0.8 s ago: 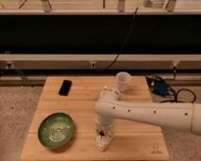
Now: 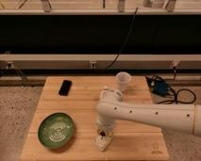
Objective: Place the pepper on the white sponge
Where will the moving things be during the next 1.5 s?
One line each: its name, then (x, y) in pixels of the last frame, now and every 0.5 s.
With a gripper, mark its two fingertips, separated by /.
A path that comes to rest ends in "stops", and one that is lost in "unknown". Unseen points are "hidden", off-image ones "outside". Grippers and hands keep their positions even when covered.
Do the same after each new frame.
dark red pepper: (102, 134) (102, 134) (99, 134) (94, 133)
robot's right gripper: (107, 138)/(96, 135) (108, 139)/(96, 135) (114, 140)/(92, 132) (115, 140)/(92, 132)

